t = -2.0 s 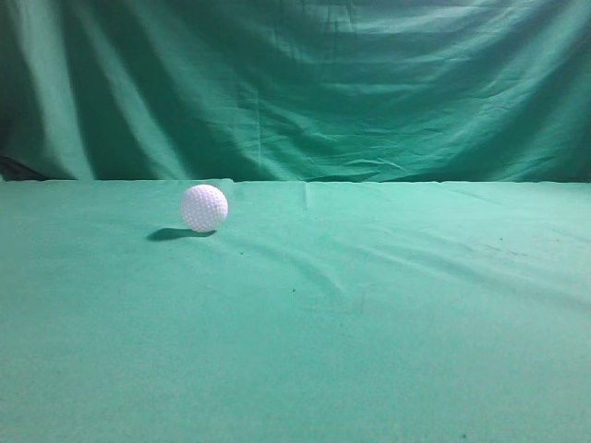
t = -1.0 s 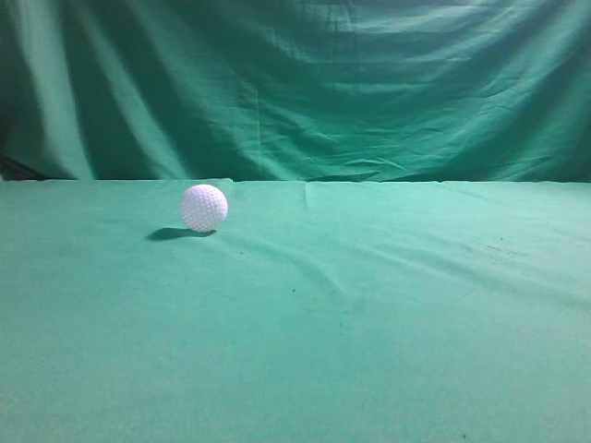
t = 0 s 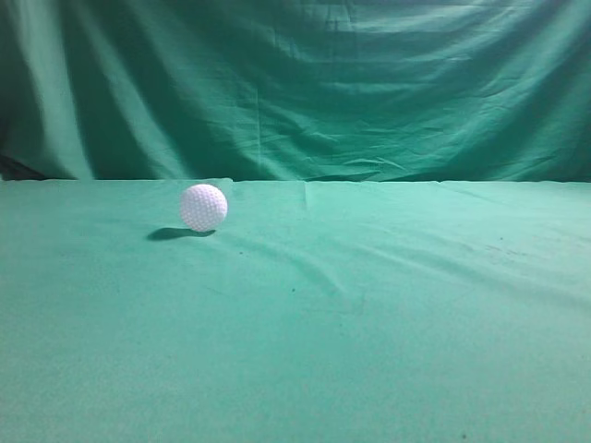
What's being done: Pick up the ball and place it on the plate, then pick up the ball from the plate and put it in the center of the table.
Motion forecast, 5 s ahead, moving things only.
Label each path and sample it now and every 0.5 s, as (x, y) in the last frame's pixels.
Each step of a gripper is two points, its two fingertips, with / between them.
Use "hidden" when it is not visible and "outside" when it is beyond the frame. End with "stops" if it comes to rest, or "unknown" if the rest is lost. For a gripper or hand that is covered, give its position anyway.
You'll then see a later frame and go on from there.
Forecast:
white dimpled ball: (203, 208) (203, 208) (203, 208) (203, 208) (203, 208) (203, 208) (202, 208) (183, 168) (160, 120) hidden hidden
left gripper: outside outside outside (117, 95)/(137, 87) (146, 138)/(205, 124) (169, 184)/(243, 176) (178, 206)/(232, 206) (164, 174)/(208, 173) (144, 128)/(184, 126) outside outside

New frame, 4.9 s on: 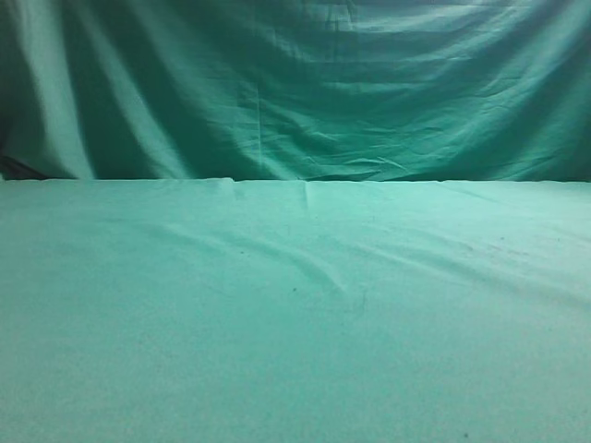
white dimpled ball: hidden hidden hidden hidden hidden (228, 233) (403, 245) (506, 254) (486, 253) (471, 250) (463, 230)
right gripper: outside outside outside outside outside outside outside outside outside (451, 226)/(532, 220) (425, 260)/(490, 246)

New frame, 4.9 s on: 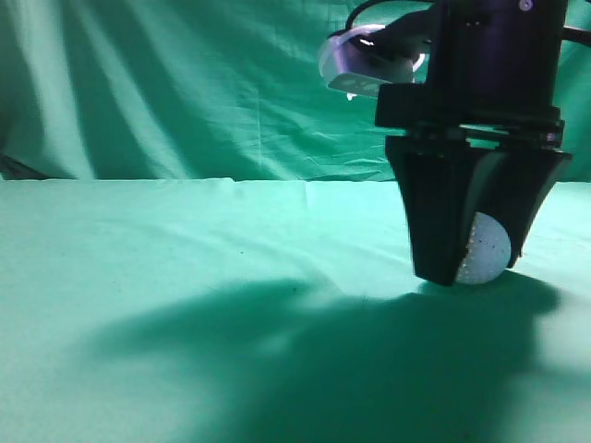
white dimpled ball: (475, 247) (400, 141) (307, 126) (221, 197) (211, 205) stops
right gripper: (436, 279)/(503, 263) (371, 163)/(423, 158) (284, 143)/(329, 145) (199, 217)/(244, 213) (171, 216)/(248, 206) outside outside outside outside outside outside

